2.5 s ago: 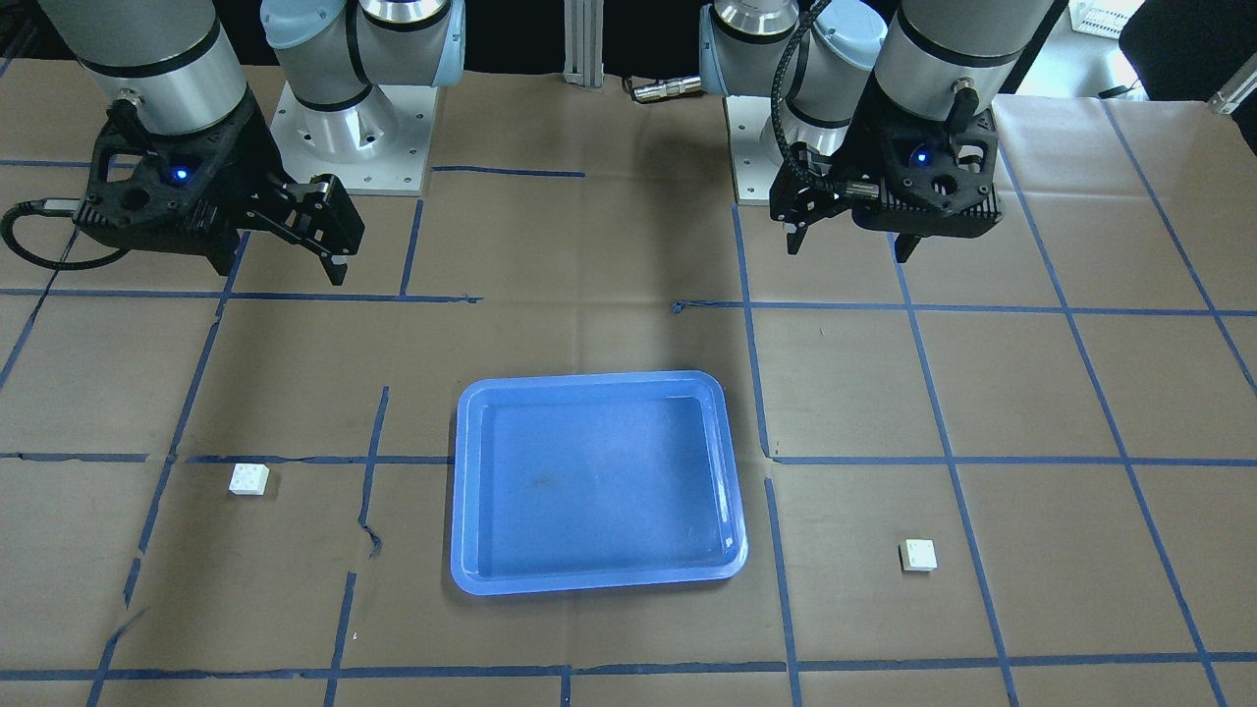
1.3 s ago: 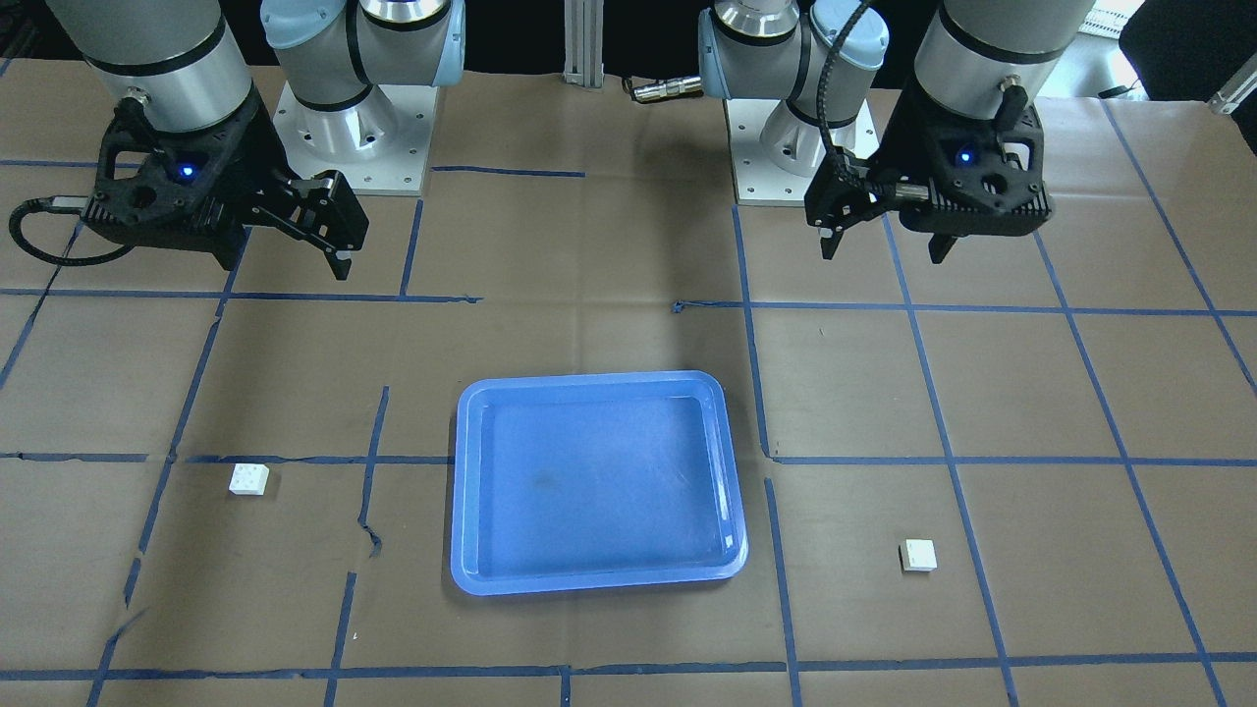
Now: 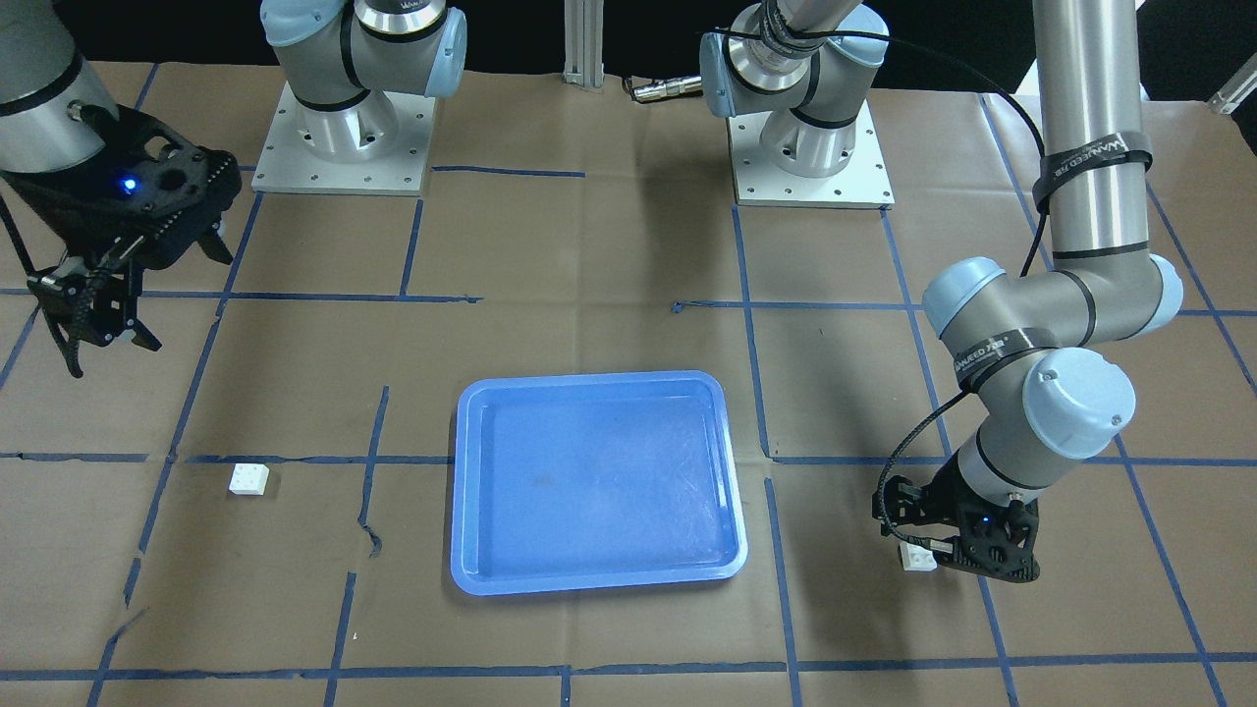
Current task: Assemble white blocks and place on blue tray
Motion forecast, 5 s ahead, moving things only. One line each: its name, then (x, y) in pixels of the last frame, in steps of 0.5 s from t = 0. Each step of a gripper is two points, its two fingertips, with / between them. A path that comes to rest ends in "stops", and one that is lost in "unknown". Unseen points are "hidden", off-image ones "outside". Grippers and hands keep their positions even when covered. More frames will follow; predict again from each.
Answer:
white block: (917, 556) (916, 556) (916, 556) (853, 533) (761, 499) (668, 465) (642, 455) (628, 457) stops
white block: (248, 479) (248, 479) (248, 479) (248, 479) (248, 479) (248, 479) (248, 479) (248, 479) (245, 479) (236, 477) (345, 469)
robot's left gripper: (962, 545)/(887, 528) (947, 555)/(876, 537) (929, 554)/(885, 543) (925, 556)/(896, 548) (811, 523)/(787, 503) (680, 479)/(673, 453) (646, 459)/(645, 434) (631, 472)/(630, 441) (637, 475)/(635, 409) (692, 405)/(681, 329) (782, 312)/(741, 238)
robot's right gripper: (225, 265)/(155, 341) (156, 327)/(127, 414) (163, 387)/(140, 471) (206, 425)/(182, 502) (227, 447)/(201, 519) (250, 444)/(230, 513) (252, 442)/(235, 506) (251, 460)/(241, 494) (245, 467)/(237, 493) (238, 465)/(228, 492) (334, 454)/(327, 482)

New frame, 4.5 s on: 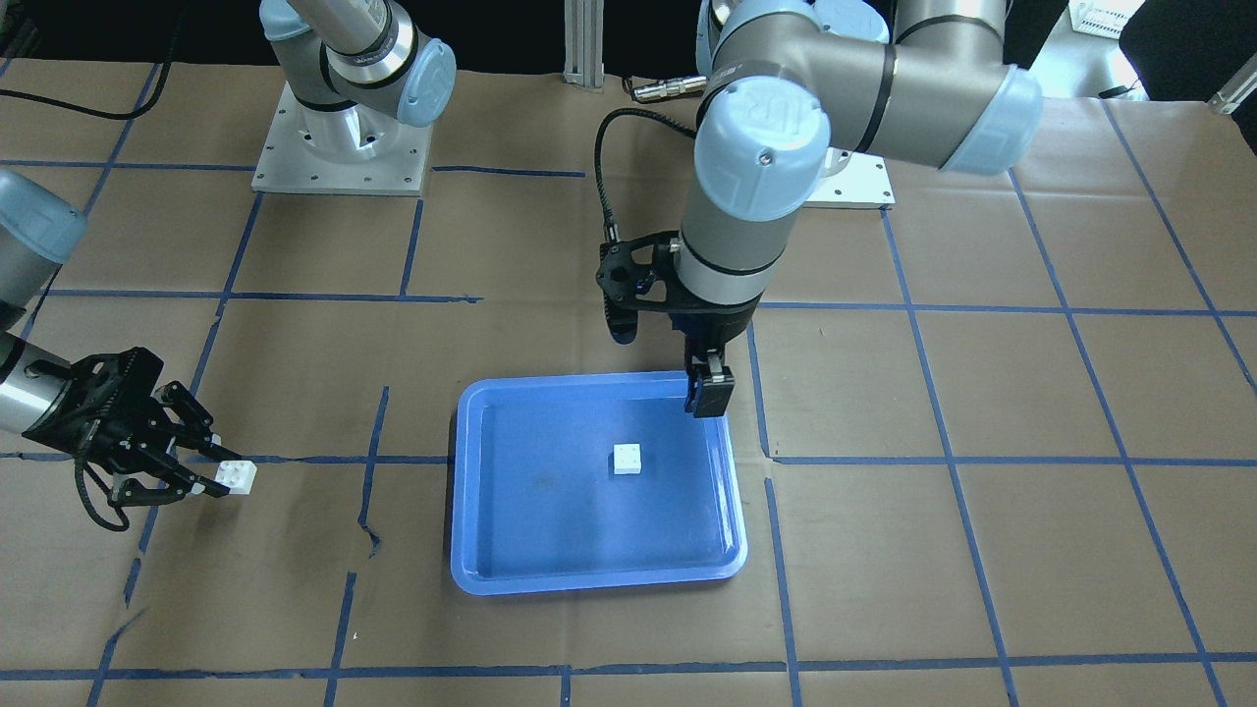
white block: (236, 477) (345, 469) (454, 460) (534, 461) (580, 465) (589, 462) (597, 460) stops
robot's left gripper: (692, 405)/(681, 329) (782, 312)/(741, 238) (864, 292)/(778, 251) (908, 261)/(812, 253) stops
robot's right gripper: (238, 465)/(228, 492) (334, 454)/(327, 482) (460, 446)/(456, 474) (548, 448)/(546, 476) (582, 453)/(581, 479) (586, 451)/(586, 476) (594, 447)/(594, 472) stops

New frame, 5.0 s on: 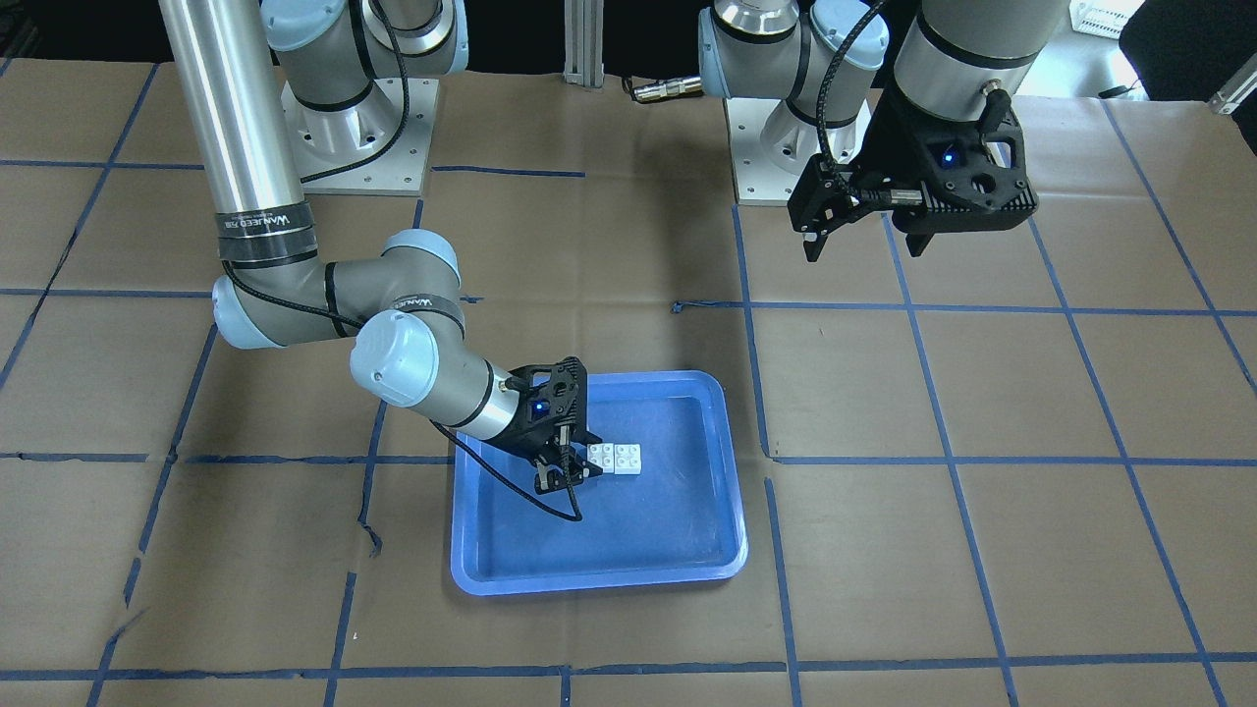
robot's right gripper: (597, 446)/(597, 471) (597, 448)/(597, 473) (597, 448)/(597, 473) (597, 438)/(597, 481) (597, 435)/(596, 483) (597, 433)/(594, 482) (592, 430)/(587, 491) (546, 435)/(529, 505) (442, 407)/(401, 480) (358, 360)/(286, 428) (306, 300)/(200, 324)

